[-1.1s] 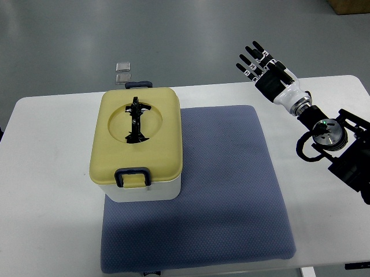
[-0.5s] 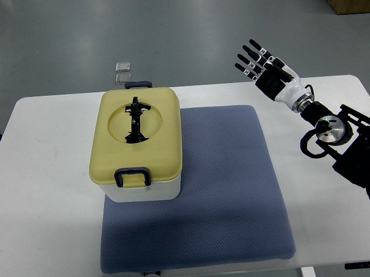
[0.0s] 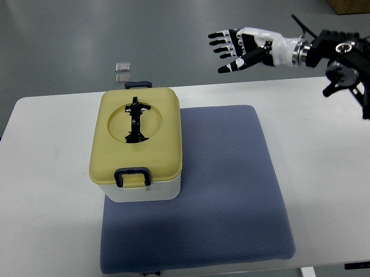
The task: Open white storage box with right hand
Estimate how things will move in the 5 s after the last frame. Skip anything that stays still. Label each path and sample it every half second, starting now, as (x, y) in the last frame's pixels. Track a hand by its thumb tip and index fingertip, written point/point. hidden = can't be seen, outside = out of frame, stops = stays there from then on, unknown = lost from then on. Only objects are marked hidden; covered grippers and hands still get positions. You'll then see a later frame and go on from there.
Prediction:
yellow lid with black handle: (136, 134) (136, 134) (136, 134) (136, 134) (136, 134) (135, 134) (132, 129) (130, 120) (175, 76) (219, 83) (242, 131)
black and white robot hand: (219, 71)/(209, 36) (191, 79)/(153, 47) (170, 108)/(123, 83) (157, 120)/(109, 97) (142, 124)/(95, 99) (136, 121)/(103, 109) (136, 110)/(115, 109) (138, 94)/(122, 96) (188, 44)/(170, 45) (237, 54)/(220, 56) (255, 107)/(240, 111)

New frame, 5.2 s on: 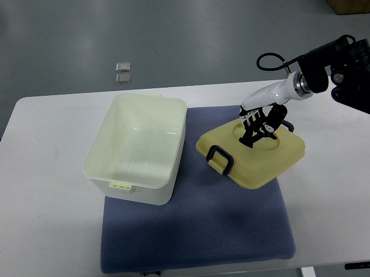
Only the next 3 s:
yellow lid with black handle: (251, 151) (237, 161) (233, 164) stops
black and white robot hand: (262, 129)/(249, 133) (246, 146)/(233, 148) (241, 156)/(210, 138) (230, 121)/(206, 84) (259, 84)/(243, 55) (290, 57)/(278, 40) (287, 61)/(275, 44)

